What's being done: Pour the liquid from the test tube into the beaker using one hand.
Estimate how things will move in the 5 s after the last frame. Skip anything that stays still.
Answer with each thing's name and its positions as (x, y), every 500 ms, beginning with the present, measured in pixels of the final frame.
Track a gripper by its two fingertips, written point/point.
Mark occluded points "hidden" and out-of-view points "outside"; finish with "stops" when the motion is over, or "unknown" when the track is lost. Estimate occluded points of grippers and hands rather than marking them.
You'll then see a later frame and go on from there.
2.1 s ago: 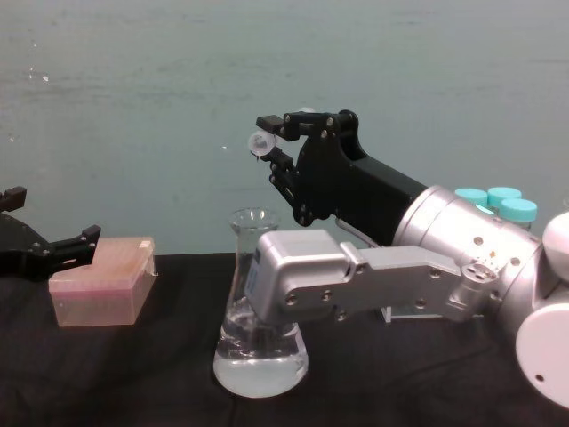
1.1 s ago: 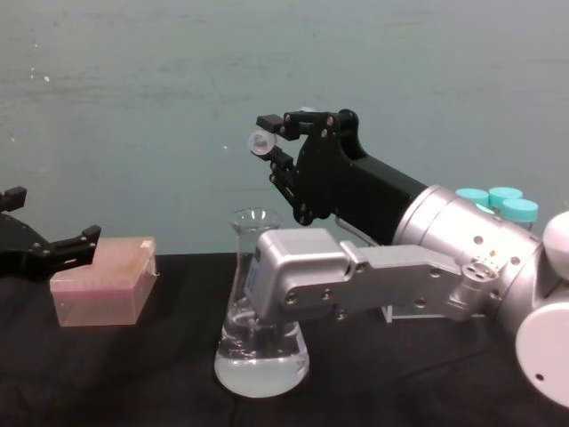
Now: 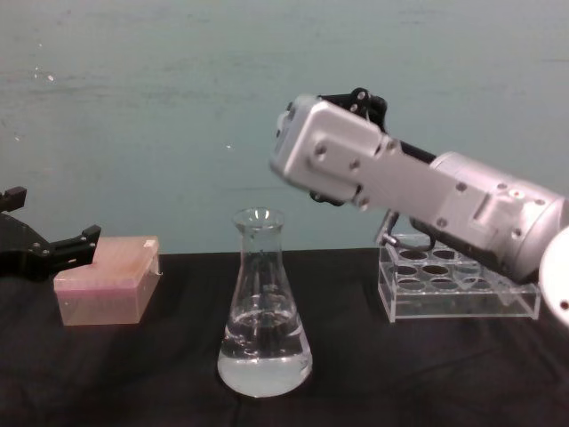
clear plastic test tube: (315, 137) (339, 146) (369, 155) (391, 171) (393, 188) (396, 205) (394, 217) (392, 225) (392, 230) (394, 236) (398, 247)
right gripper: (282, 138)/(293, 109) (309, 135)/(327, 114) (343, 138)/(361, 118) (367, 151)/(388, 133) (369, 166)/(391, 148) (371, 181)/(394, 164) (370, 193)/(393, 176) (369, 200)/(393, 185) (369, 203)/(393, 188) (367, 205)/(392, 188) (364, 208)/(393, 185)

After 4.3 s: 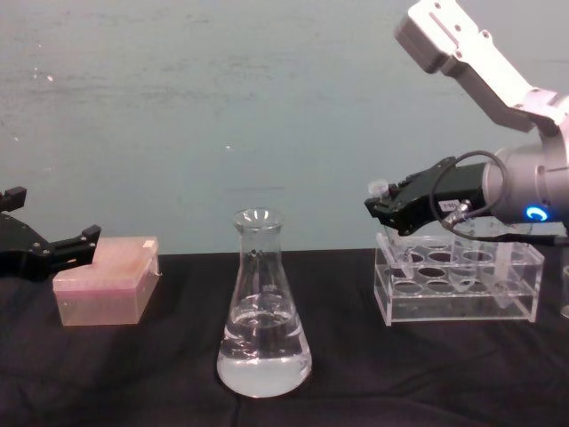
clear plastic test tube: (393, 231) (397, 242) (401, 254) (404, 262) stops
right gripper: (369, 204)/(392, 189) (365, 207)/(392, 186) (361, 210)/(393, 184) (358, 213)/(394, 182) (356, 216)/(396, 180) (353, 218)/(399, 177) stops

